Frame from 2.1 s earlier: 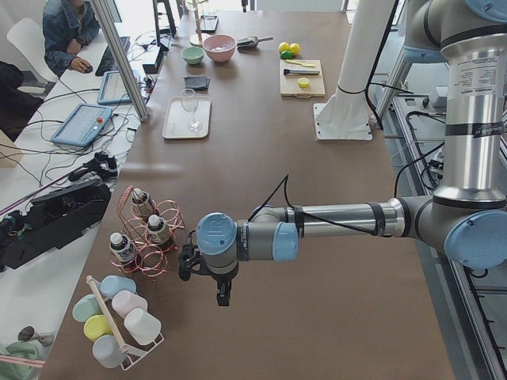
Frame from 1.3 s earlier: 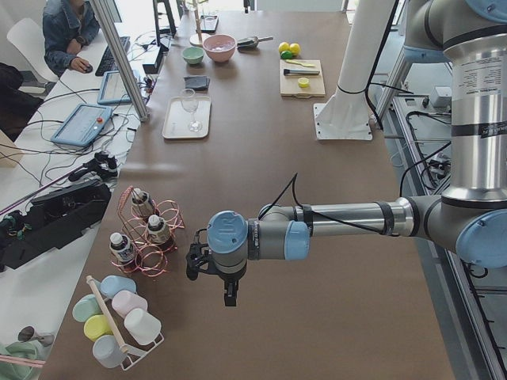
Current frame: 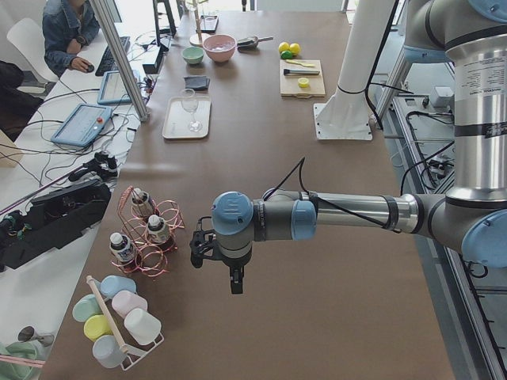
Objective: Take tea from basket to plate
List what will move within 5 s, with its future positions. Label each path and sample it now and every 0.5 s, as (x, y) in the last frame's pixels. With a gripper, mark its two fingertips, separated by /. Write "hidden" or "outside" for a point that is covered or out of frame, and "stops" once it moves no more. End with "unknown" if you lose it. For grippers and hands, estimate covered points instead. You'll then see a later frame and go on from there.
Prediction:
copper wire basket: (150, 234) (150, 234) (150, 234) (150, 234) (150, 234) (150, 234) (150, 234) (150, 234) (150, 234) (150, 234) (158, 226)
tea bottle with white cap: (124, 251) (124, 251) (124, 251) (124, 251) (124, 251) (124, 251) (124, 251) (124, 251) (124, 251) (124, 251) (134, 242)
tea bottle with white cap: (160, 233) (160, 233) (160, 233) (160, 233) (160, 233) (160, 233) (160, 233) (160, 233) (160, 233) (160, 233) (168, 224)
robot's left gripper: (238, 287)/(238, 256) (219, 260)/(207, 233) (199, 233)/(172, 219) (174, 220)/(144, 214) (154, 202)/(124, 197) (144, 199)/(115, 195) (141, 202)/(113, 198) (142, 206)/(114, 202) (142, 207)/(116, 203) (138, 209)/(118, 206) (131, 209)/(121, 208)

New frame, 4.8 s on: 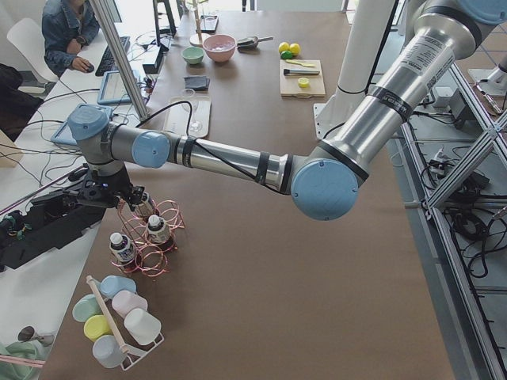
copper wire basket: (150, 234) (174, 210) (199, 186) (223, 162) (242, 141) (258, 122) (258, 116) (257, 109) stops
tea bottle with white cap: (144, 207) (164, 186) (184, 166) (204, 146) (226, 127) (244, 109) (246, 101) (248, 93) stops
tea bottle with white cap: (124, 251) (152, 227) (180, 203) (208, 178) (229, 153) (247, 131) (248, 123) (250, 115) stops
tea bottle with white cap: (160, 233) (183, 207) (206, 181) (229, 156) (249, 135) (265, 117) (265, 110) (265, 103) stops
robot's left gripper: (136, 210)/(118, 207) (127, 203)/(120, 202) (156, 152)/(149, 151) (208, 123)/(202, 124) (237, 99)/(231, 100) (253, 82)/(248, 83) (259, 76)/(254, 77) (262, 78)/(257, 79) (260, 74)/(256, 75) (259, 76)/(255, 76) (259, 79)/(255, 79)
robot's right gripper: (244, 12)/(244, 5) (244, 12)/(244, 5) (244, 12)/(244, 5) (243, 12)/(243, 5) (243, 10)/(243, 4) (244, 12)/(243, 6) (243, 19)/(241, 13) (243, 19)/(239, 15) (244, 22)/(238, 19) (244, 30)/(236, 28) (246, 41)/(237, 41)

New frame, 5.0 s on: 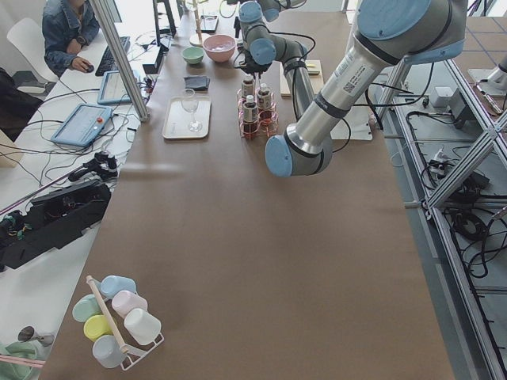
robot's right gripper: (246, 40)/(237, 39) (252, 51)/(241, 51) (259, 64)/(246, 64) (254, 67)/(241, 64) (257, 70)/(243, 66) (254, 72)/(241, 67) (251, 78)/(238, 71) (252, 80)/(240, 74) (247, 78)/(239, 73) stops

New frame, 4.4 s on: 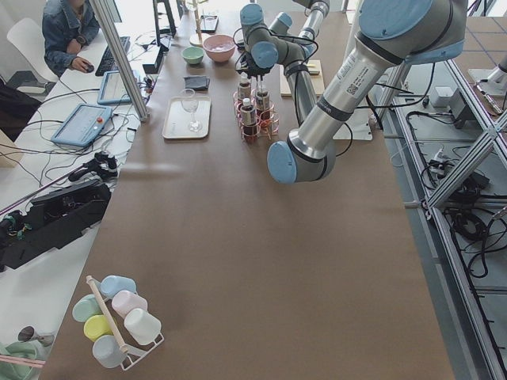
copper wire basket: (256, 112) (256, 112) (256, 112) (256, 112) (256, 112) (256, 111) (254, 109) (252, 107) (248, 110) (238, 131) (228, 151)
tea bottle with white cap: (245, 94) (245, 94) (244, 93) (244, 92) (241, 83) (237, 73) (225, 68) (212, 68) (200, 68) (196, 74) (192, 79)
tea bottle with white cap: (249, 120) (248, 120) (248, 120) (248, 120) (248, 120) (249, 120) (247, 119) (244, 117) (239, 120) (225, 140) (211, 160)
tea bottle with white cap: (263, 105) (263, 105) (263, 105) (263, 105) (263, 105) (263, 105) (261, 104) (258, 101) (255, 104) (246, 125) (237, 147)
robot's left gripper: (261, 80)/(257, 81) (260, 79)/(257, 80) (260, 79)/(256, 80) (259, 79)/(254, 79) (259, 77)/(253, 77) (259, 75)/(253, 76) (258, 75)/(254, 76) (257, 75)/(253, 76) (244, 69)/(239, 70) (238, 70)/(233, 71) (235, 103)/(229, 103)
robot's right gripper: (247, 78)/(238, 73) (247, 80)/(239, 76) (244, 80)/(240, 77) (244, 76)/(239, 73) (240, 64)/(236, 61) (235, 50)/(230, 47) (225, 45)/(221, 43) (209, 45)/(206, 42) (193, 51)/(191, 48) (182, 60)/(181, 57) (181, 65)/(180, 62)

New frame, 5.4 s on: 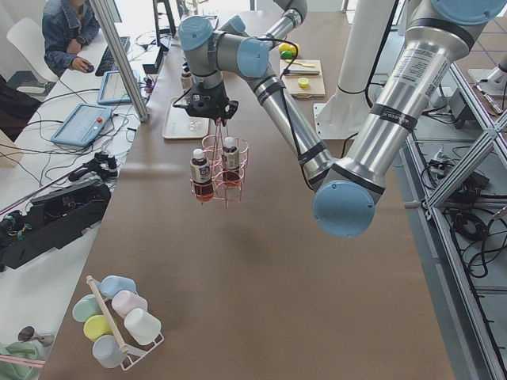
copper wire basket: (220, 166) (200, 185) (180, 204) (172, 227) (172, 234) (174, 236) stops
tea bottle with white cap: (201, 175) (179, 196) (157, 218) (147, 239) (147, 247) (150, 251) (152, 255) stops
tea bottle with white cap: (231, 162) (210, 181) (189, 201) (181, 221) (182, 229) (185, 232) (187, 236) stops
robot's left gripper: (225, 124)/(219, 124) (201, 156)/(195, 156) (173, 177)/(167, 176) (156, 197)/(151, 196) (153, 199)/(147, 198) (154, 206)/(147, 205) (161, 208)/(136, 204) (184, 208)/(158, 200) (238, 227)/(212, 211) (276, 273)/(255, 250) (269, 294)/(253, 267)
robot's right gripper: (184, 70)/(183, 66) (187, 73)/(186, 70) (188, 73)/(187, 69) (192, 73)/(189, 64) (193, 71)/(190, 62) (196, 63)/(192, 56) (207, 59)/(204, 52) (216, 54)/(215, 48) (225, 45)/(226, 38) (238, 30)/(239, 23) (252, 17)/(252, 11)

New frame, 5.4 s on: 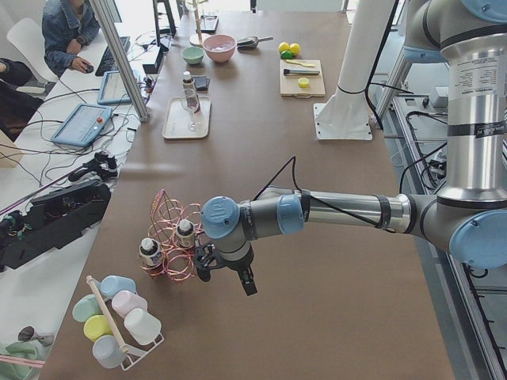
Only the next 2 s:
robot's left gripper: (251, 288)/(243, 260) (238, 279)/(234, 251) (232, 275)/(231, 247) (230, 273)/(232, 245) (228, 272)/(233, 245)

